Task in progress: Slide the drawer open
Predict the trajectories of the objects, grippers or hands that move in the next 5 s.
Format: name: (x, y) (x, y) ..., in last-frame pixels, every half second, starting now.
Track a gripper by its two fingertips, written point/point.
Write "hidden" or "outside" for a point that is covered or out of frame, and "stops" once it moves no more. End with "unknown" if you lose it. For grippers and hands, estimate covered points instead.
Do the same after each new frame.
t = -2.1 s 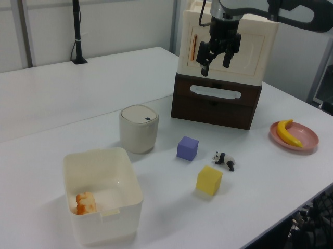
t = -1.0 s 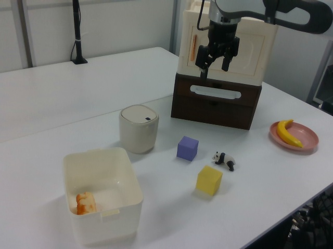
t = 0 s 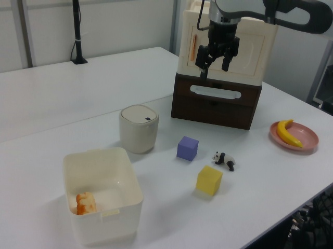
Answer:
gripper: (224, 70)/(204, 78) (223, 71)/(204, 79) (221, 75)/(202, 83) (217, 80)/(199, 89) (219, 81)/(201, 92) (224, 82)/(209, 97) (226, 87)/(207, 99) (225, 85)/(208, 98) (225, 81)/(212, 98) (221, 87)/(212, 106) (221, 89)/(213, 109)

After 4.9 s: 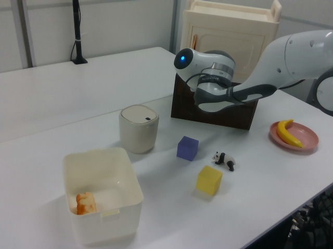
gripper: (221, 89)/(213, 109) (223, 87)/(216, 105) (225, 87)/(219, 101) (225, 83)/(221, 98) (224, 87)/(220, 101) (218, 90)/(215, 104) (219, 91)/(216, 103) (222, 90)/(220, 100) (223, 94)/(222, 98) stops

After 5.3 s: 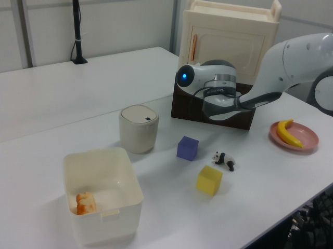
brown drawer with white handle: (216, 92) (216, 92) (216, 92) (216, 92) (215, 92) (214, 92) (214, 93) (212, 95) (209, 96) (209, 97) (205, 98)
dark brown drawer chest: (215, 101) (215, 101) (215, 101) (215, 101) (214, 101) (213, 101) (212, 101) (211, 102) (210, 102) (209, 102) (207, 103)
cream cabinet with orange handle: (228, 44) (228, 44) (228, 44) (227, 44) (226, 44) (226, 44) (225, 45) (224, 45) (222, 45) stops
gripper: (223, 94)/(222, 98) (223, 94)/(222, 98) (223, 94)/(222, 98) (221, 94)/(220, 98) (221, 95)/(220, 99) (220, 95)/(219, 99) (219, 96)/(218, 100) (216, 99)/(215, 103) (211, 103)/(210, 107) (211, 103)/(210, 107) (206, 105)/(205, 109)

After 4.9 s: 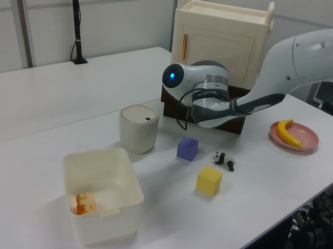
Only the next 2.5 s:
gripper: (206, 104)/(205, 108) (204, 106)/(203, 110) (202, 93)/(196, 115) (200, 93)/(191, 115) (189, 112)/(175, 133) (195, 113)/(173, 127)

